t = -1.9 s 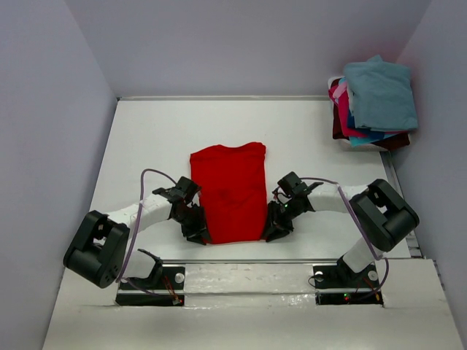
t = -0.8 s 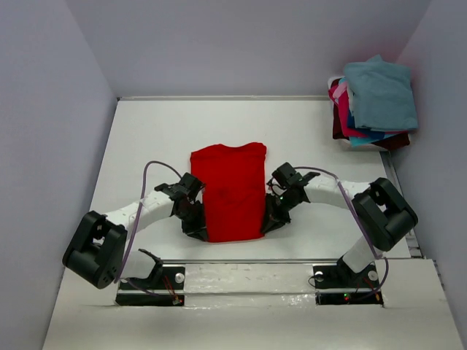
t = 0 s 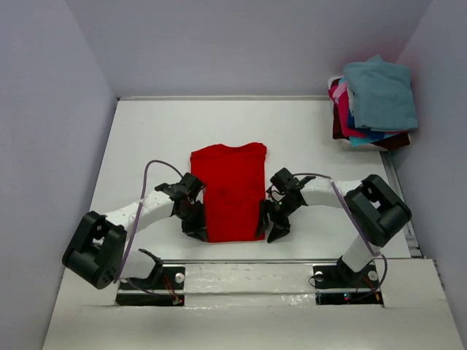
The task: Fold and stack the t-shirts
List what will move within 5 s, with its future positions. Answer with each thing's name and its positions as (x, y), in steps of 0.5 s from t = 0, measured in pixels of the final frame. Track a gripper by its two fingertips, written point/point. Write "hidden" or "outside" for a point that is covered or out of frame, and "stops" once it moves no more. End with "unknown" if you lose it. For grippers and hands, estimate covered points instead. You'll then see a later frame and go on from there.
red t-shirt: (231, 191) (231, 191) (231, 191) (231, 191) (231, 191) (231, 191) (233, 192) (235, 196) (237, 192) (234, 182) (232, 170)
robot's left gripper: (206, 239)/(208, 239) (206, 239)/(208, 238) (206, 239)/(208, 239) (206, 239)/(208, 238) (206, 239)/(208, 238) (207, 238)/(209, 238) (208, 240)/(210, 240) (210, 246)/(212, 246) (218, 220)/(219, 219) (220, 192)/(222, 192) (214, 172)/(216, 172)
robot's right gripper: (256, 236)/(268, 240) (253, 231)/(265, 235) (255, 228)/(267, 231) (256, 230)/(266, 232) (257, 230)/(264, 232) (262, 230)/(262, 230) (263, 229)/(263, 229) (267, 234)/(267, 234) (262, 218)/(262, 218) (256, 199)/(256, 199) (257, 179)/(257, 179)

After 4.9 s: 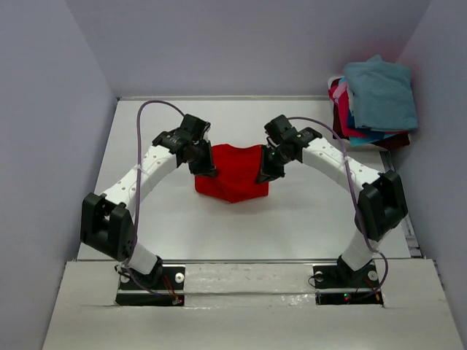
red t-shirt: (232, 173) (230, 160) (227, 147) (224, 134) (223, 134) (218, 133) (218, 133) (217, 136) stops
robot's left gripper: (214, 175)/(216, 175) (215, 155)/(216, 155) (210, 135)/(212, 135) (204, 120)/(206, 119) (200, 121)/(202, 120) (189, 128)/(196, 123) (180, 138)/(197, 128) (177, 147)/(194, 136) (181, 161)/(199, 150) (187, 154)/(205, 144) (200, 164)/(221, 157)
robot's right gripper: (257, 182)/(257, 182) (257, 151)/(257, 151) (254, 134)/(254, 134) (256, 120)/(256, 120) (244, 120)/(259, 129) (246, 123)/(261, 131) (246, 132)/(259, 139) (243, 133)/(256, 139) (243, 139)/(256, 146) (239, 137)/(251, 145) (238, 142)/(250, 150)

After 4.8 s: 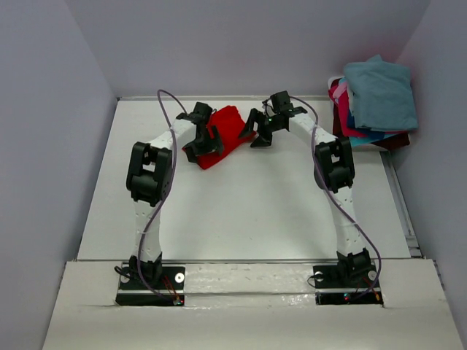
red t-shirt: (218, 137) (220, 138) (221, 139) (220, 140) (219, 140) (219, 140) (221, 147) (226, 161) (231, 177) stops
robot's left gripper: (199, 162)/(219, 155) (201, 166)/(221, 161) (220, 176)/(238, 174) (219, 168)/(237, 166) (191, 134)/(209, 127) (194, 144)/(211, 139) (191, 154)/(207, 149) (205, 170)/(221, 167) (212, 191)/(228, 189) (209, 198)/(229, 193) (213, 166)/(235, 161)
robot's right gripper: (238, 138)/(250, 146) (238, 141)/(249, 150) (240, 145)/(251, 153) (240, 144)/(252, 152) (236, 136)/(247, 144) (223, 134)/(231, 141) (223, 142)/(231, 149) (228, 152)/(237, 160) (238, 165)/(250, 172) (240, 164)/(253, 170) (244, 160)/(252, 164)

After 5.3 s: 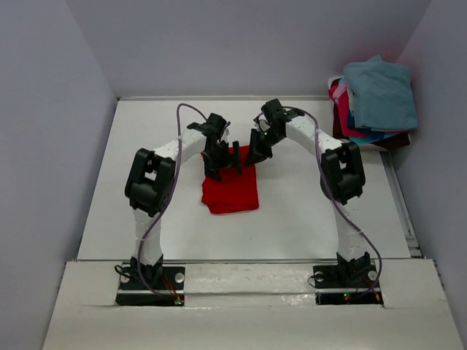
robot's left gripper: (221, 178)/(241, 173) (218, 168)/(237, 162) (212, 175)/(230, 167) (206, 169)/(224, 160) (199, 158)/(216, 149) (195, 157)/(213, 149) (191, 182)/(210, 172) (190, 186)/(209, 175) (193, 192)/(209, 179) (196, 189)/(210, 175) (196, 189)/(209, 174)
robot's right gripper: (244, 165)/(245, 165) (246, 197)/(246, 197) (246, 199)/(246, 199) (246, 201)/(246, 201) (246, 201)/(246, 201) (246, 201)/(246, 201) (244, 200)/(248, 201) (240, 189)/(258, 194) (243, 179)/(262, 184) (242, 173)/(252, 176) (241, 170)/(242, 170)

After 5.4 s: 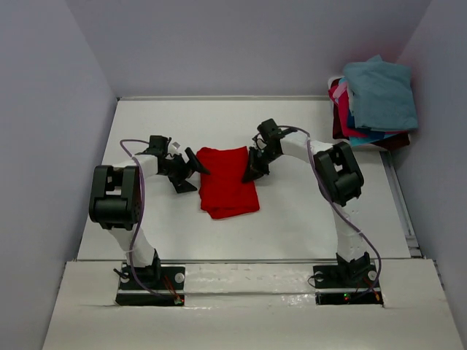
red t-shirt: (228, 183) (228, 183) (228, 183) (228, 183) (228, 183) (228, 183) (228, 183) (230, 183) (232, 184) (235, 184) (238, 183)
robot's left gripper: (196, 188)/(209, 174) (196, 200)/(209, 184) (201, 205)/(212, 188) (201, 202)/(211, 183) (197, 198)/(207, 179) (199, 195)/(208, 176) (200, 193)/(211, 176) (197, 193)/(210, 177) (209, 194)/(222, 180) (220, 195)/(230, 183) (229, 190)/(229, 190)

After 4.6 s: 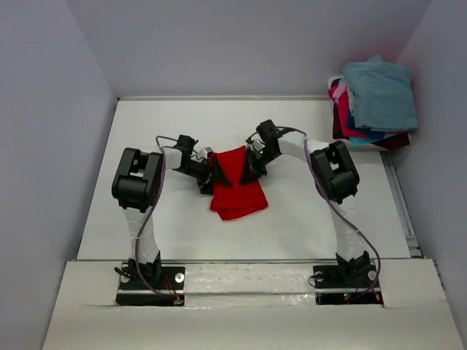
red t-shirt: (236, 184) (238, 182) (232, 171) (213, 152) (190, 137) (173, 133) (162, 130) (159, 124) (156, 118) (153, 116) (150, 115)
robot's left gripper: (222, 194)/(231, 184) (229, 190)/(230, 189) (224, 178)/(225, 178) (199, 156)/(200, 155) (181, 143)/(182, 142) (163, 140)/(164, 139) (152, 141)/(152, 139) (155, 129)/(155, 128) (153, 121)/(153, 120) (148, 119)/(148, 118) (148, 122)/(148, 118)
robot's right gripper: (239, 184)/(239, 184) (241, 186)/(241, 186) (242, 175)/(249, 177) (246, 173)/(253, 175) (251, 171)/(259, 172) (260, 174)/(268, 175) (262, 174)/(269, 176) (265, 176)/(273, 178) (266, 177)/(274, 178) (267, 178)/(274, 179) (268, 181)/(275, 183)

